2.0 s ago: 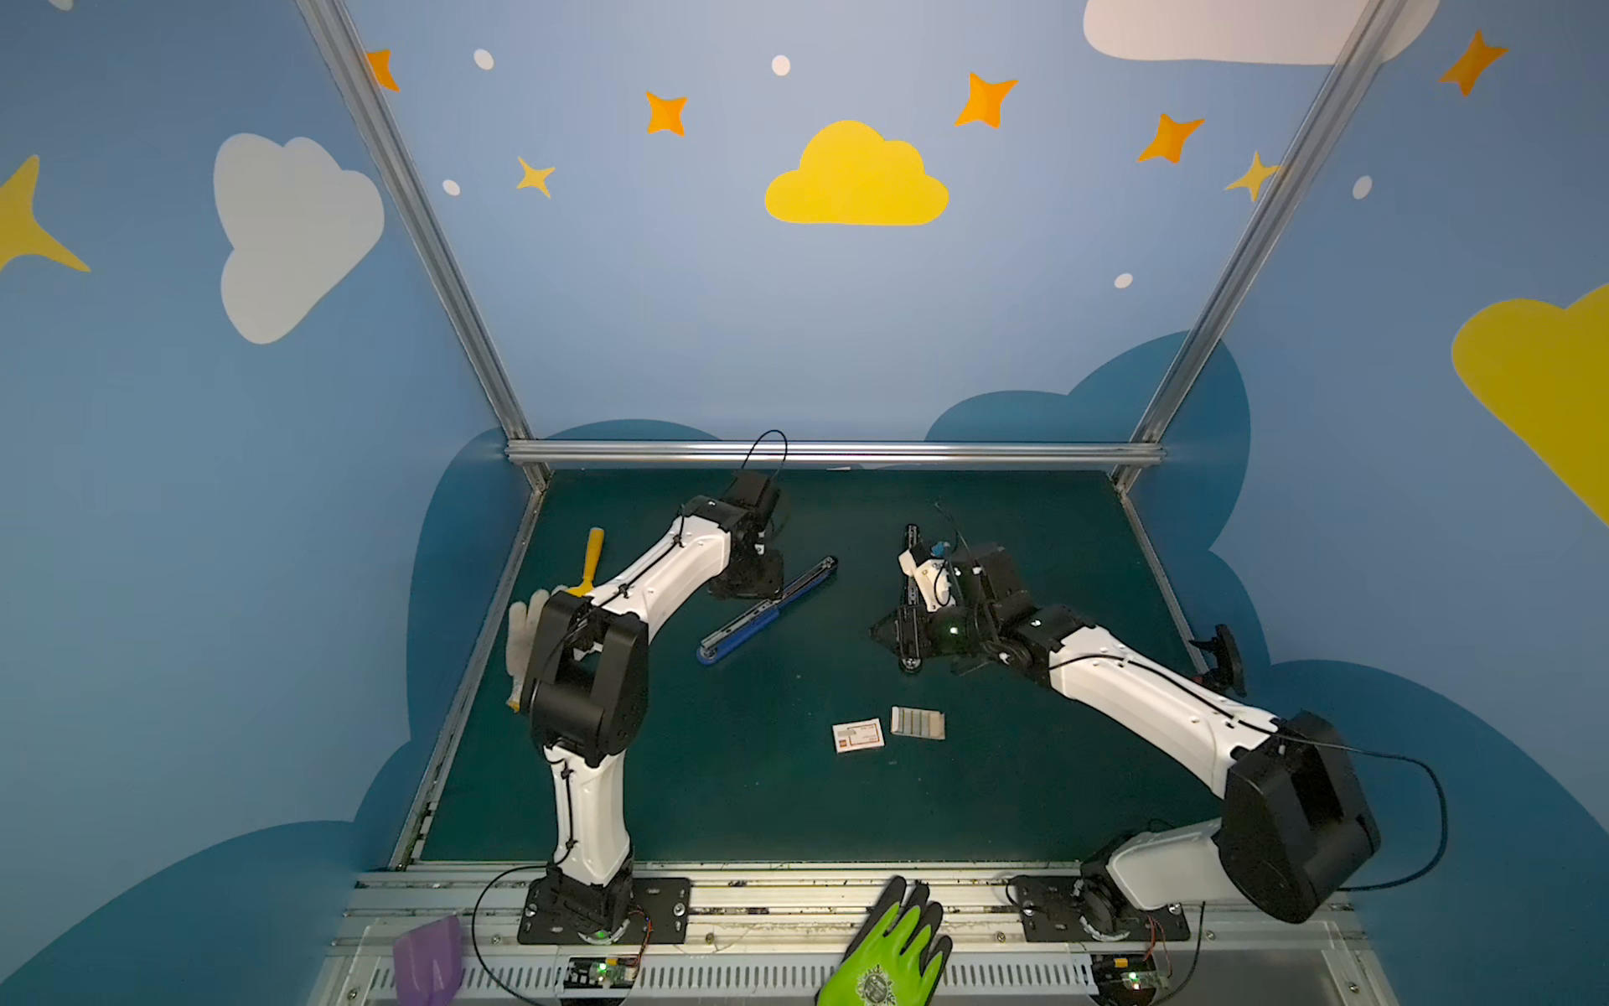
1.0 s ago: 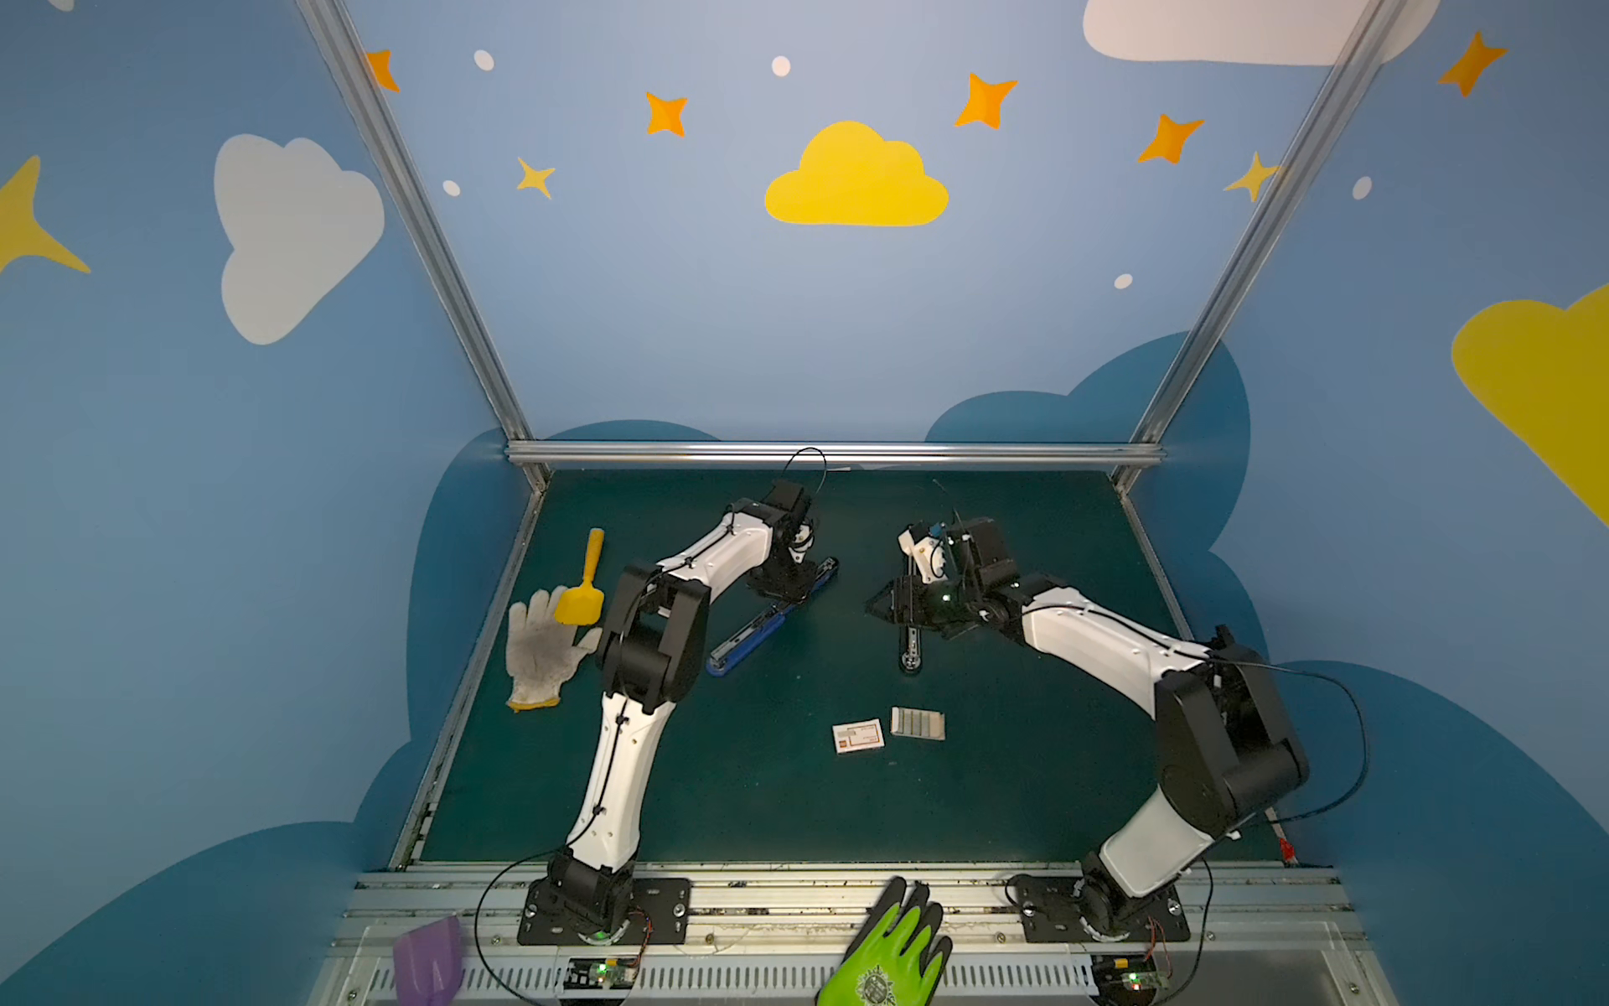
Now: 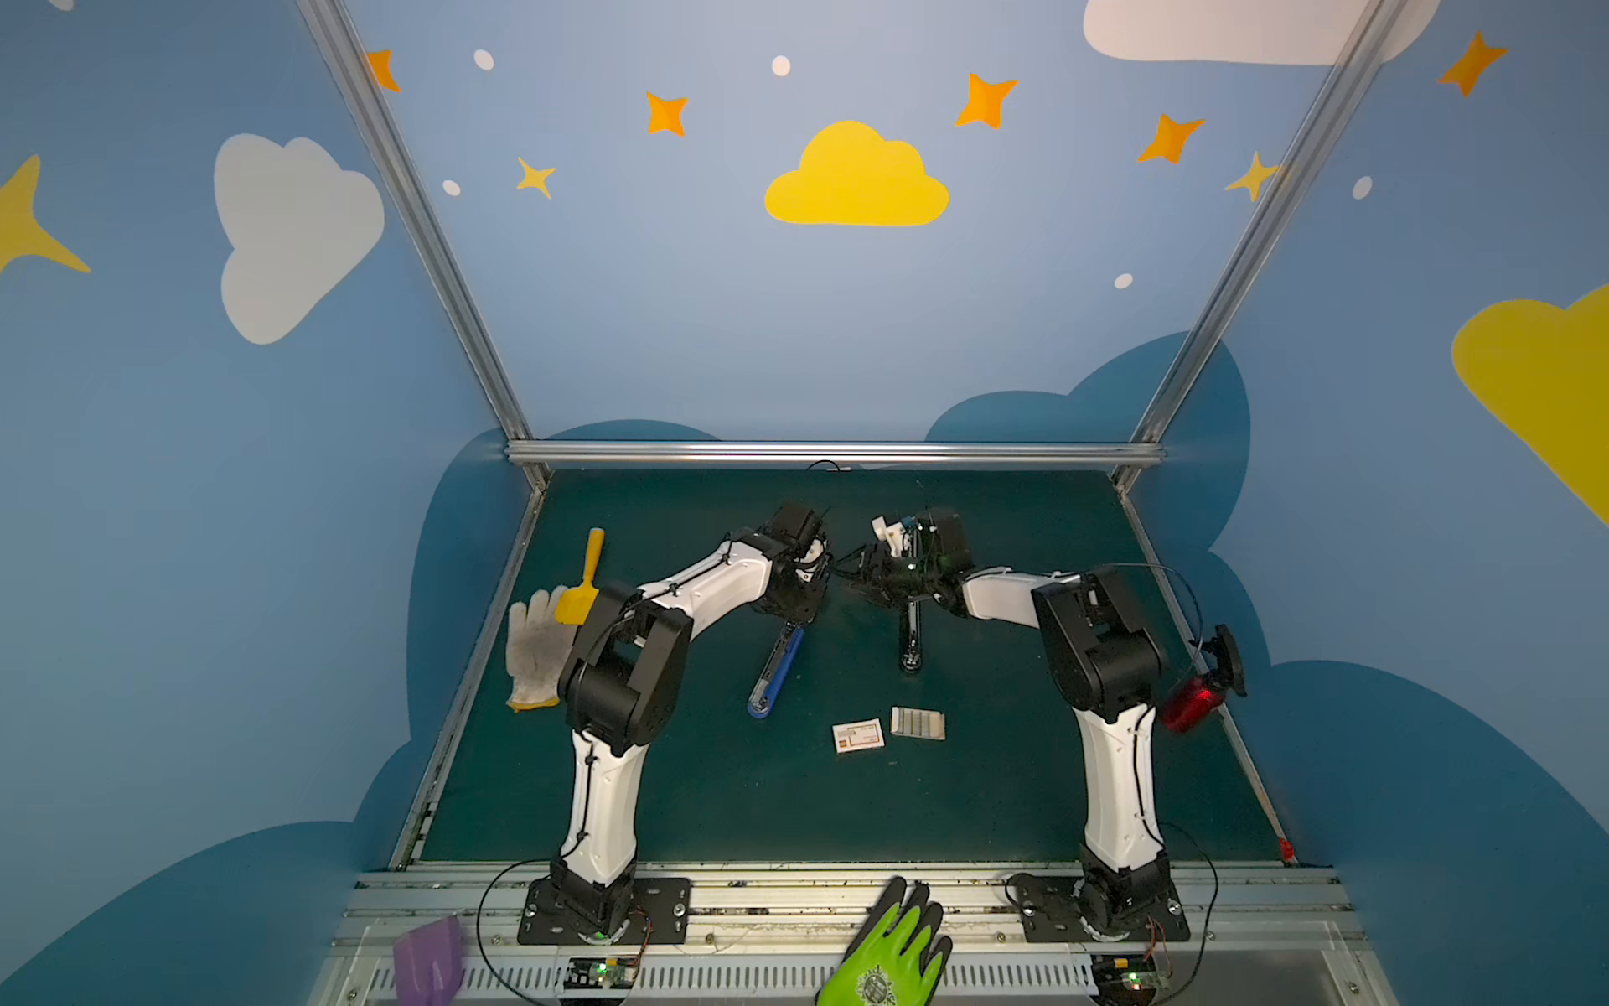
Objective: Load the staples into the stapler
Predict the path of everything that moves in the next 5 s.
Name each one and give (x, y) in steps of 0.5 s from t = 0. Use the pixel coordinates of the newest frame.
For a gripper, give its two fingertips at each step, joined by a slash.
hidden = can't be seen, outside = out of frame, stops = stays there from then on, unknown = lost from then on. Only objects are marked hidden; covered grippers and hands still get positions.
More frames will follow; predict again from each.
left gripper: (789, 619)/(812, 624) (794, 621)/(817, 626) (787, 629)/(811, 635) (749, 707)/(769, 717) (744, 709)/(764, 722) (753, 700)/(775, 712) stops
right gripper: (832, 561)/(837, 578) (832, 553)/(837, 573) (832, 556)/(840, 571) (830, 558)/(840, 571) (830, 558)/(840, 571) (832, 558)/(842, 570) (838, 556)/(845, 568) (830, 554)/(838, 567) (822, 547)/(830, 560) (814, 542)/(821, 555) (799, 561)/(809, 573)

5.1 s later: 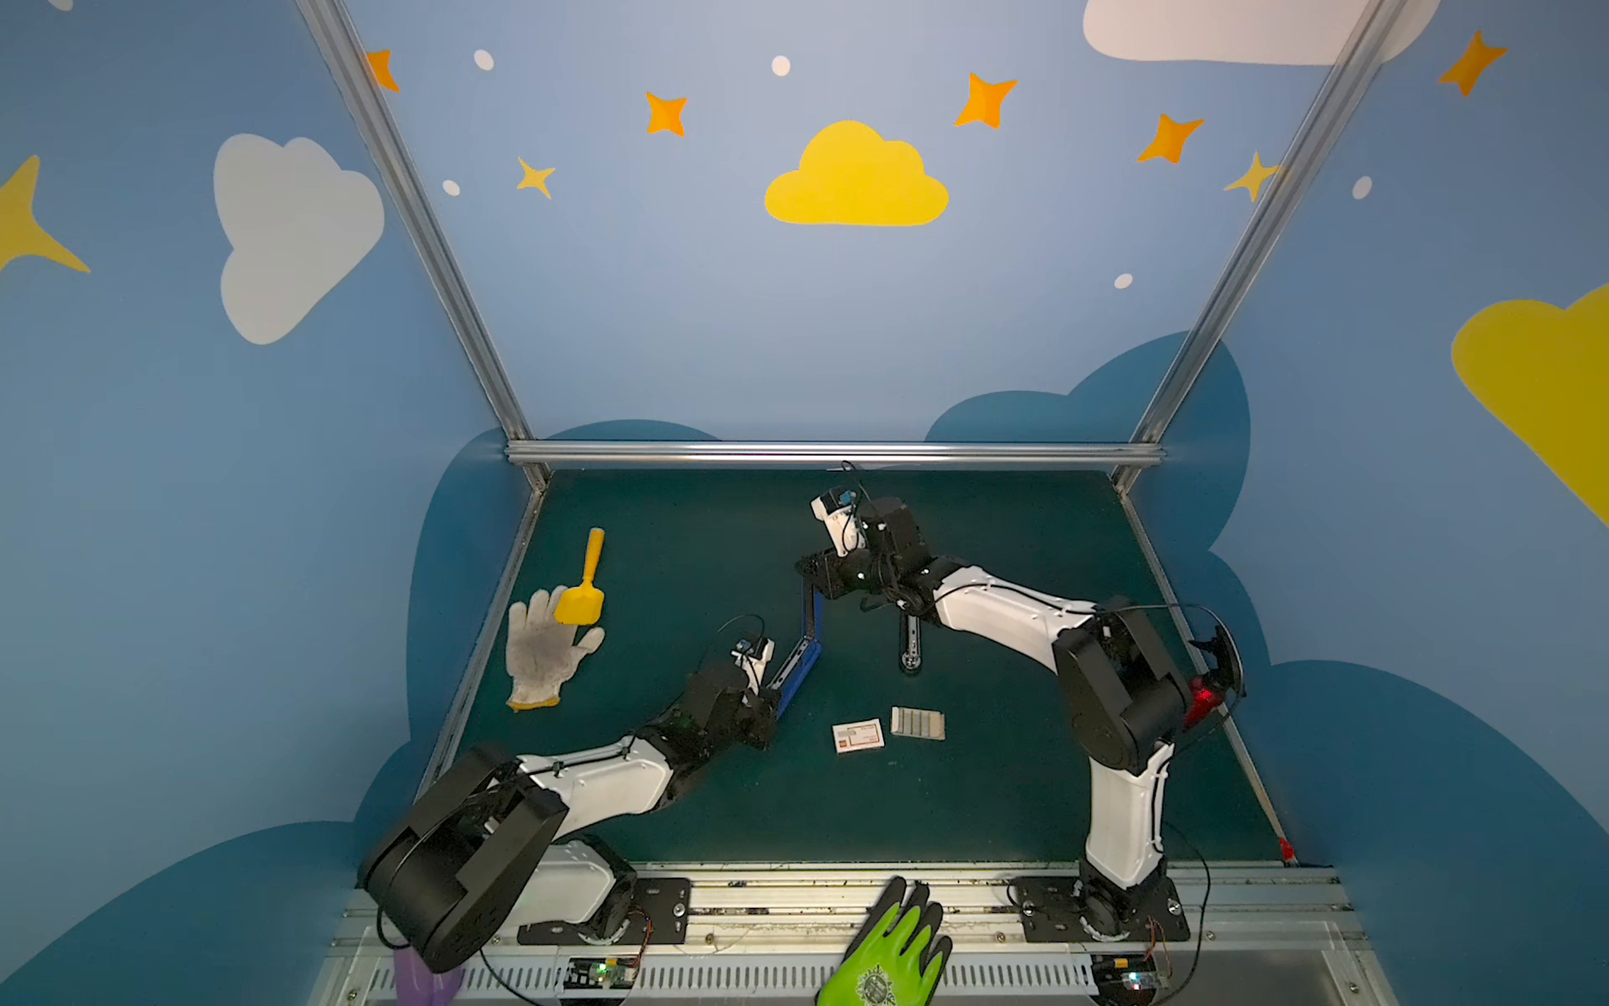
blue stapler: (800, 649) (800, 651) (796, 651) (795, 649) (793, 650) (790, 649) (787, 643) (784, 635) (783, 614) stops
left gripper: (759, 697)/(779, 707) (759, 695)/(779, 705) (759, 685)/(779, 695) (759, 672)/(779, 684) (759, 668)/(779, 680) (760, 664)/(781, 676) (761, 660)/(783, 671) (762, 653)/(786, 663) (765, 636)/(793, 643) (767, 624)/(797, 630) (765, 620)/(795, 625)
right gripper: (797, 563)/(807, 576) (793, 568)/(803, 580) (787, 577)/(799, 590) (785, 583)/(795, 596) (778, 589)/(790, 603) (781, 598)/(793, 615) (792, 607)/(803, 627) (810, 614)/(820, 637) (851, 617)/(862, 643) (877, 621)/(890, 647) (883, 625)/(895, 651)

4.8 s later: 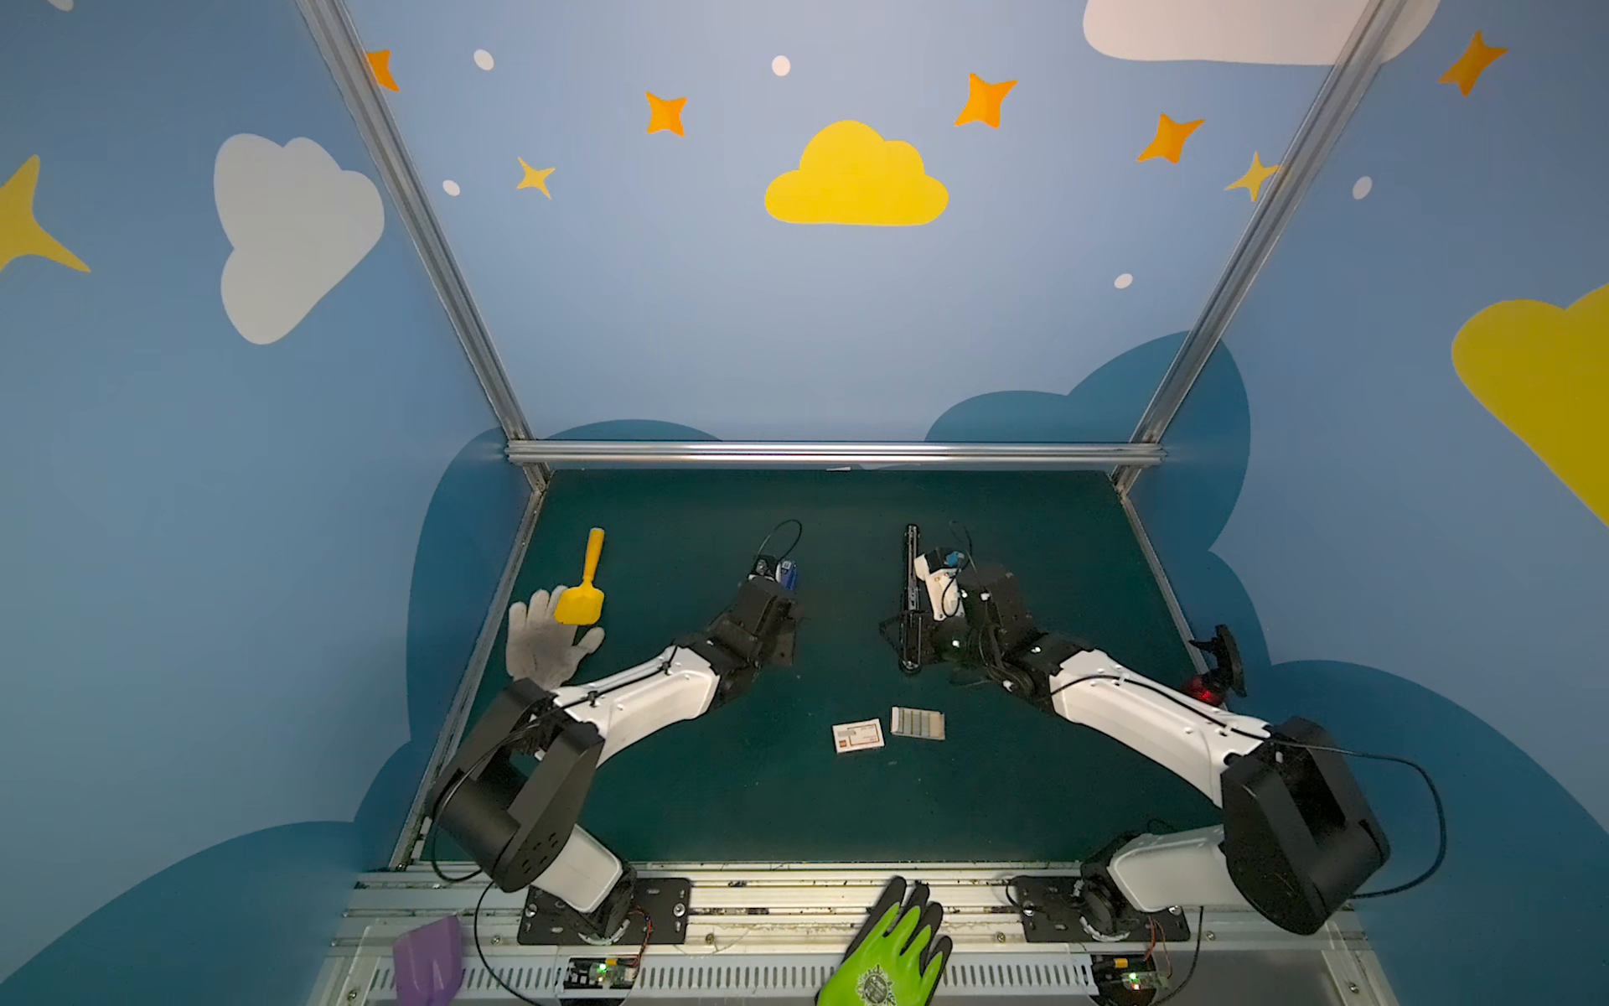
blue stapler: (782, 601) (778, 603) (779, 600) (779, 597) (779, 596) (779, 596) (779, 596) (754, 587) (724, 581) stops
left gripper: (767, 621)/(797, 629) (761, 617)/(793, 619) (761, 620)/(790, 620) (763, 620)/(789, 620) (764, 612)/(789, 612) (764, 609)/(789, 609) (764, 609)/(789, 609) (740, 601)/(765, 601) (709, 596)/(737, 596) (754, 635)/(771, 648) (798, 674)/(805, 699)
right gripper: (880, 624)/(893, 649) (887, 627)/(898, 655) (897, 625)/(905, 656) (900, 622)/(908, 655) (900, 624)/(908, 655) (902, 626)/(909, 656) (905, 626)/(912, 656) (906, 627)/(914, 656) (908, 629)/(915, 656) (921, 656)/(930, 682) (935, 684)/(945, 707)

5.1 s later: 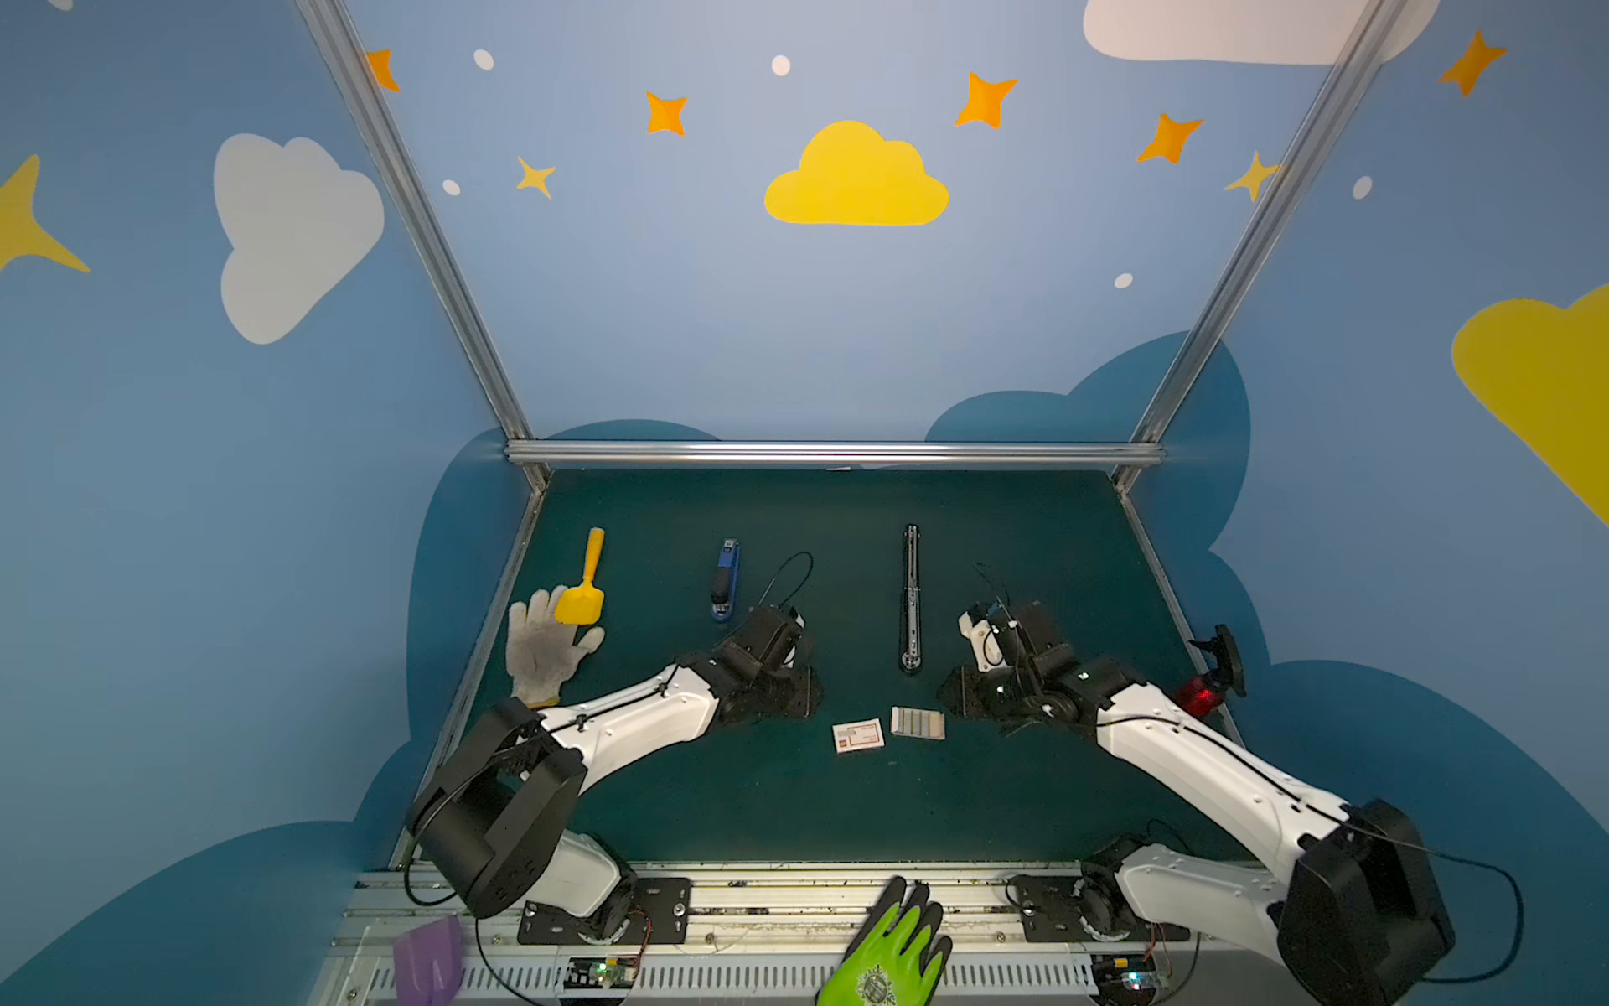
black stapler: (910, 599) (910, 599) (910, 599) (906, 599) (857, 596) stops
left gripper: (807, 682)/(812, 709) (815, 685)/(815, 711) (807, 690)/(807, 717) (800, 696)/(798, 723) (789, 697)/(786, 726) (780, 699)/(778, 729) (793, 693)/(790, 722) (818, 687)/(813, 712) stops
right gripper: (938, 689)/(948, 712) (926, 675)/(942, 689) (907, 635)/(930, 641) (894, 617)/(917, 619) (845, 616)/(867, 619) (829, 621)/(851, 623) (881, 636)/(904, 648) (918, 700)/(938, 706) (923, 714)/(940, 717) (923, 724)/(938, 727) (925, 727)/(935, 729)

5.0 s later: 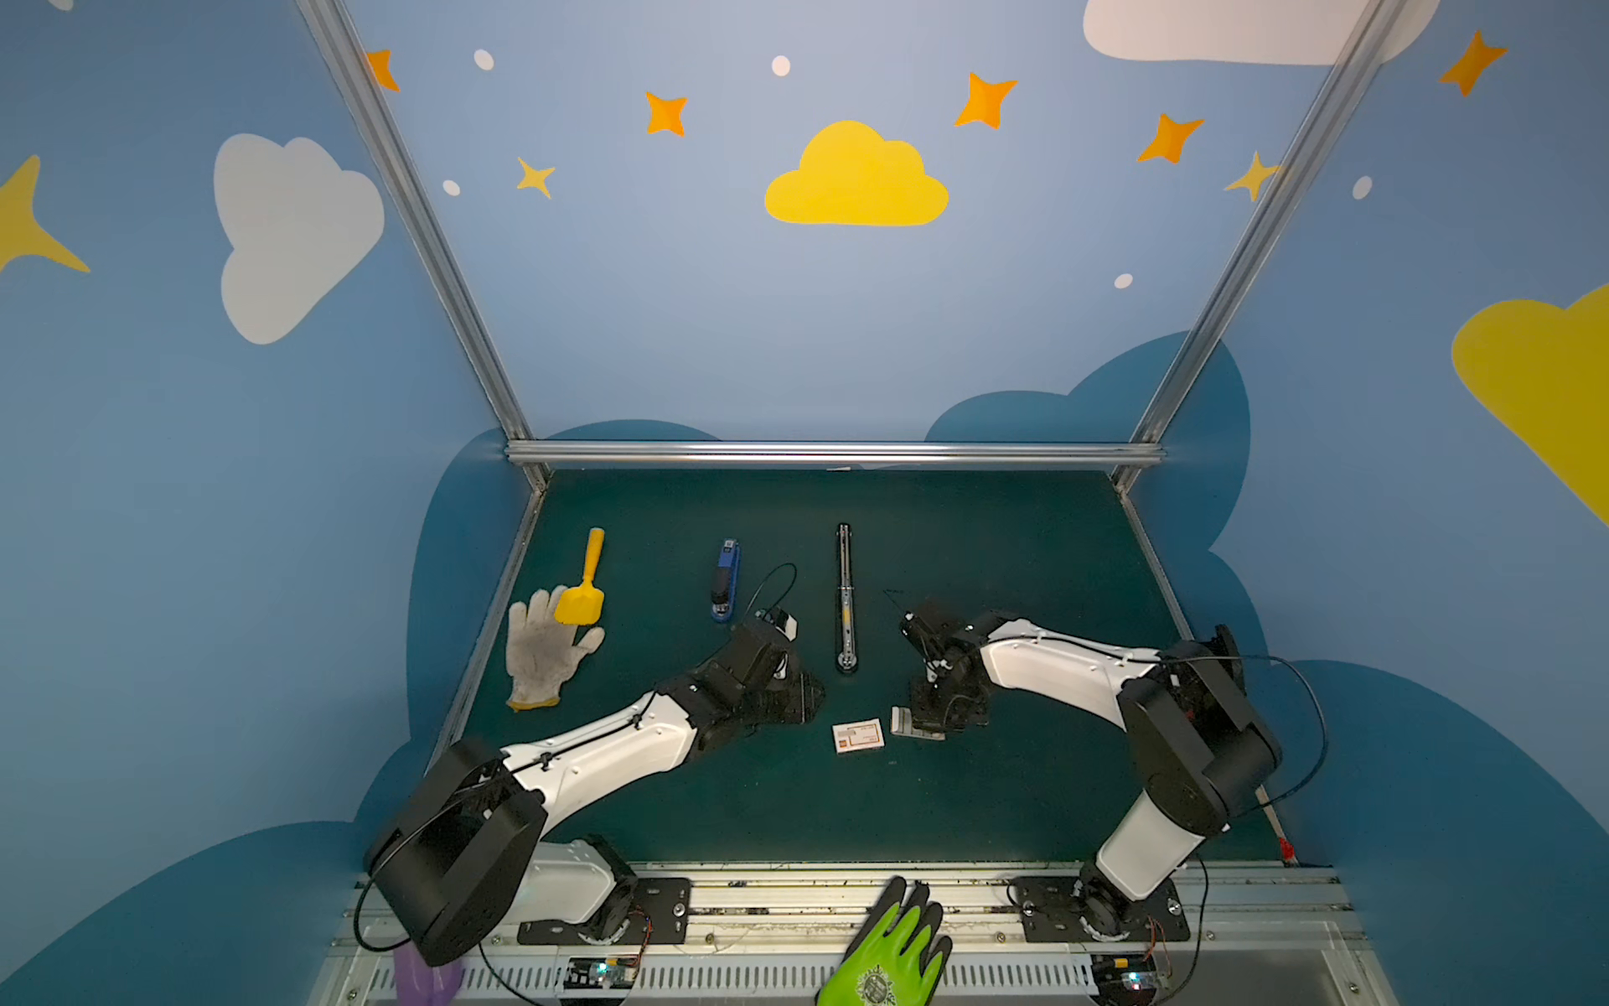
silver staple strip: hidden (930, 719) (895, 656) (867, 634) (868, 639) (869, 643) (858, 638) (828, 616) (820, 591) hidden hidden
left gripper: (820, 689)/(814, 717) (820, 687)/(814, 712) (814, 611)/(807, 624) (850, 604)/(847, 616) (858, 611)/(856, 622) (867, 619)/(865, 628) (861, 617)/(858, 625) (831, 601)/(828, 609) (825, 581)/(824, 587) (838, 579)/(844, 580) (842, 576)/(850, 576)
right gripper: (925, 727)/(935, 729) (925, 717)/(935, 719) (895, 654)/(898, 664) (872, 631)/(872, 644) (873, 633)/(873, 645) (874, 635)/(874, 646) (881, 636)/(882, 647) (898, 636)/(901, 650) stops

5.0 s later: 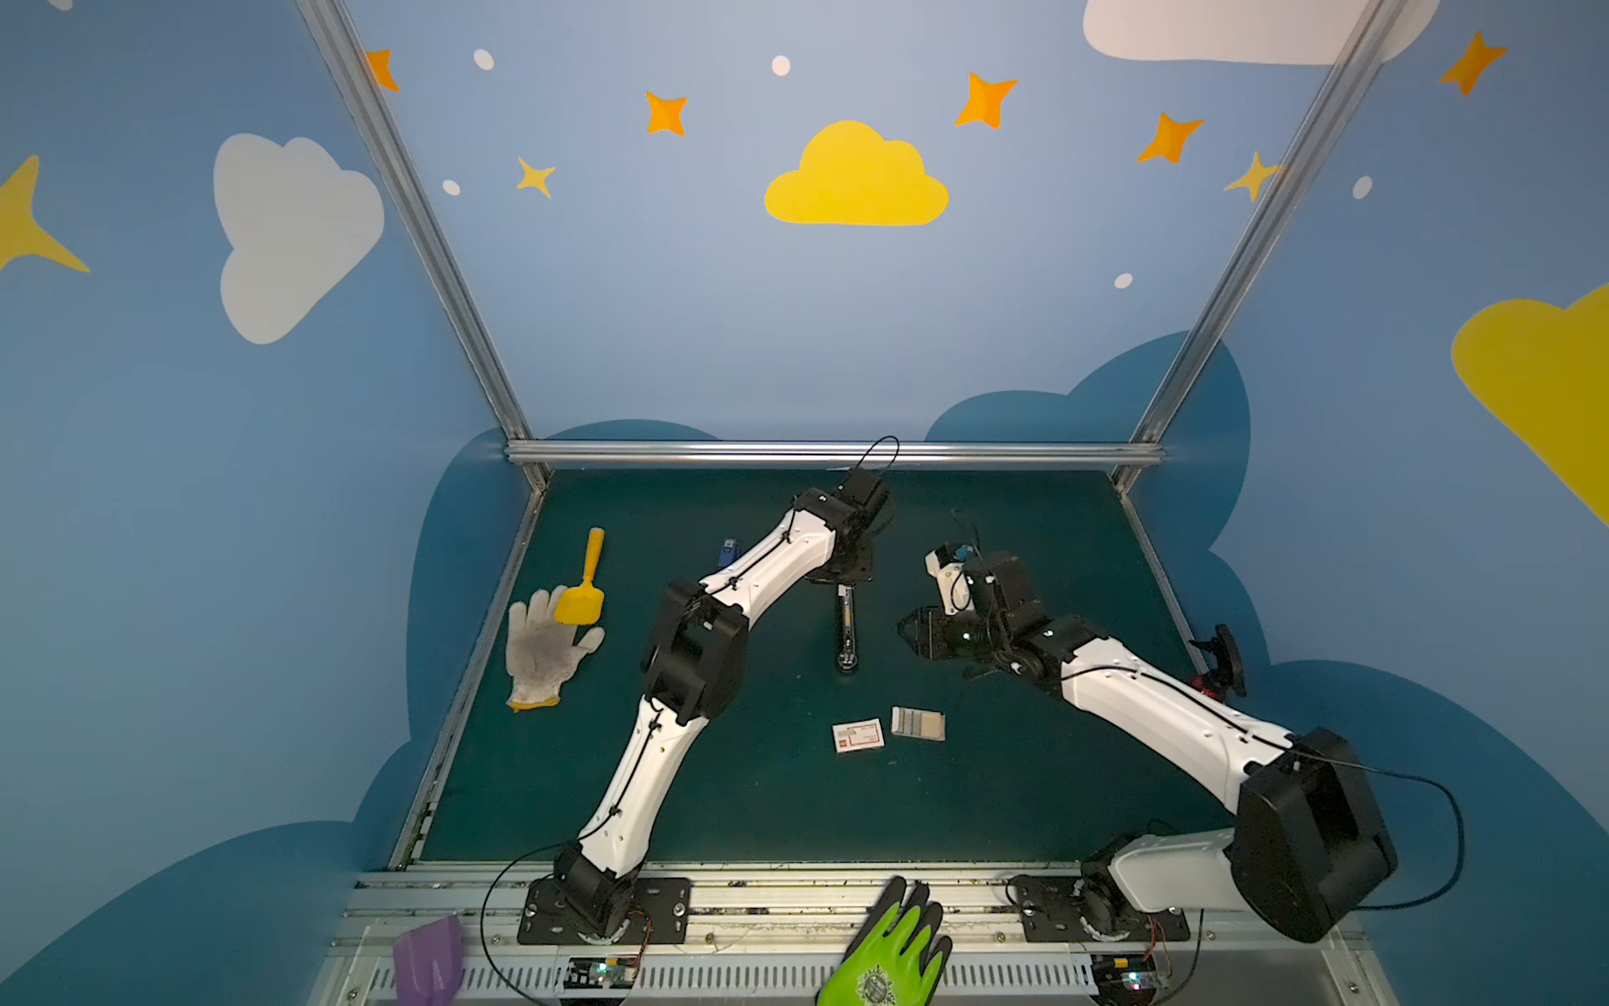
right gripper: (898, 624)/(902, 644) (902, 624)/(908, 644) (905, 624)/(910, 644) (900, 633)/(905, 653) (898, 646)/(905, 664) (898, 646)/(905, 664) (898, 644)/(905, 664) (895, 649)/(902, 666) (885, 672)/(895, 689) stops

